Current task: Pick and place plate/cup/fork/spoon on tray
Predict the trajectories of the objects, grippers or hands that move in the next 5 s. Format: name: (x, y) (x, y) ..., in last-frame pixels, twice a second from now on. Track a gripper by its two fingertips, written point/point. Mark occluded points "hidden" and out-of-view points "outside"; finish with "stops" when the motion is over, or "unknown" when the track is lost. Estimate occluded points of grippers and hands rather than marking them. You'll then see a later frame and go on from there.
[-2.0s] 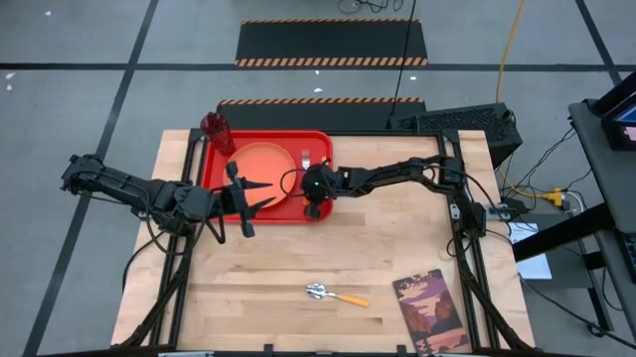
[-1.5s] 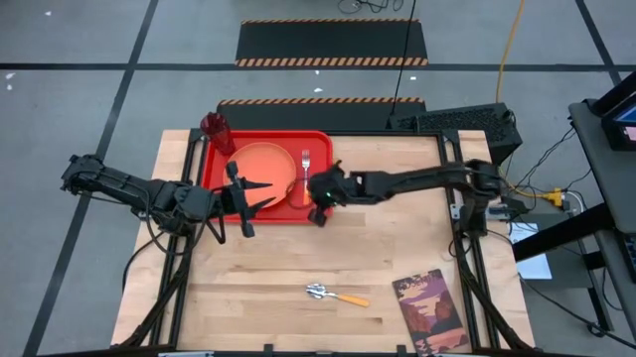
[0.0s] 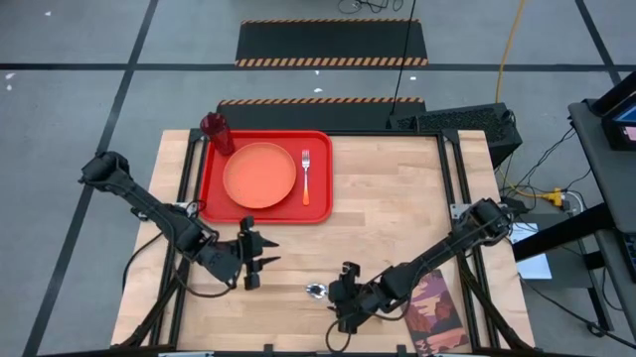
spoon with orange handle: (337, 296) (337, 296) (337, 296) (337, 295) (334, 287) (324, 270) (309, 238) (308, 195) (313, 173) stops
robot's left gripper: (278, 245)/(279, 257) (281, 249)/(281, 261) (281, 249)/(281, 261) (281, 249)/(281, 261) (281, 249)/(281, 260) (281, 249)/(281, 260) (272, 231)/(273, 243) (268, 210)/(270, 222) (270, 192)/(274, 204) (271, 195)/(274, 206) (270, 203)/(273, 214)
robot's right gripper: (327, 306)/(329, 289) (337, 299)/(339, 284) (335, 298)/(336, 288) (332, 293)/(333, 290) (329, 287)/(330, 285) (317, 269)/(317, 268) (304, 237)/(305, 236) (303, 189)/(305, 188) (317, 166)/(318, 166) (313, 167)/(314, 166) (306, 168)/(307, 168)

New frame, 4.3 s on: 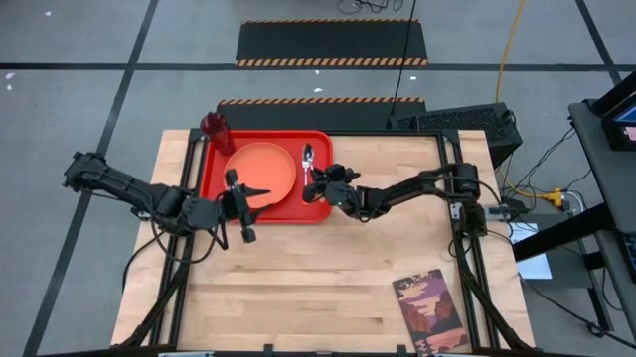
robot's right gripper: (312, 168)/(314, 168) (307, 169)/(309, 168) (303, 168)/(305, 167) (312, 166)/(313, 166) (315, 170)/(317, 170) (317, 170)/(319, 170) (316, 171)/(319, 171) (305, 185)/(308, 184) (317, 187)/(318, 187) (320, 196)/(320, 196) (317, 196)/(317, 196)

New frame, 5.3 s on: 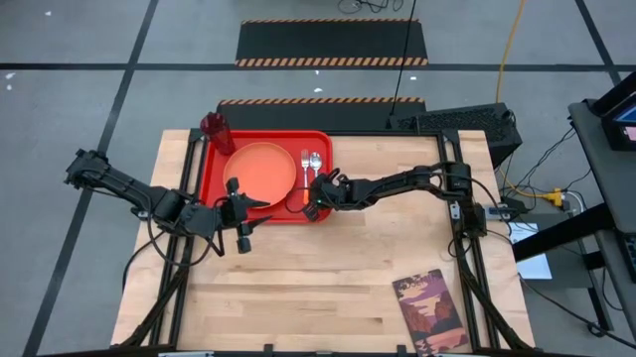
robot's left gripper: (271, 205)/(273, 216) (270, 205)/(273, 216) (270, 206)/(273, 218) (275, 222)/(276, 234) (272, 224)/(272, 235) (264, 199)/(265, 210) (265, 192)/(266, 202) (264, 182)/(265, 193) stops
robot's right gripper: (316, 196)/(316, 196) (309, 194)/(309, 194) (310, 219)/(310, 219) (345, 244)/(345, 244) (375, 237)/(375, 237) (387, 226)/(387, 226) (385, 202)/(385, 202) (390, 203)/(390, 203) (392, 211)/(392, 211) (395, 221)/(395, 221) (400, 221)/(400, 221)

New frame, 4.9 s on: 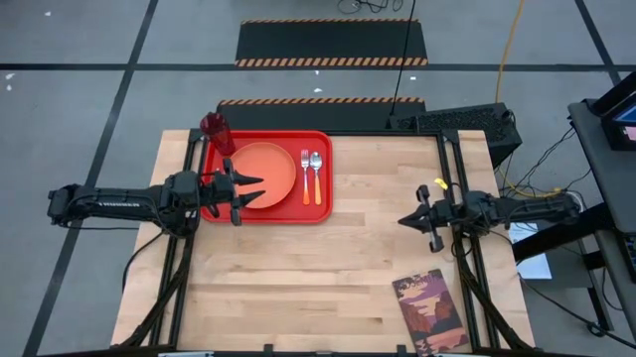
robot's left gripper: (263, 181)/(265, 191) (264, 182)/(265, 193) (265, 201)/(265, 201) (263, 210)/(263, 210) (261, 218)/(261, 218) (254, 225)/(254, 225) (247, 221)/(247, 221) stops

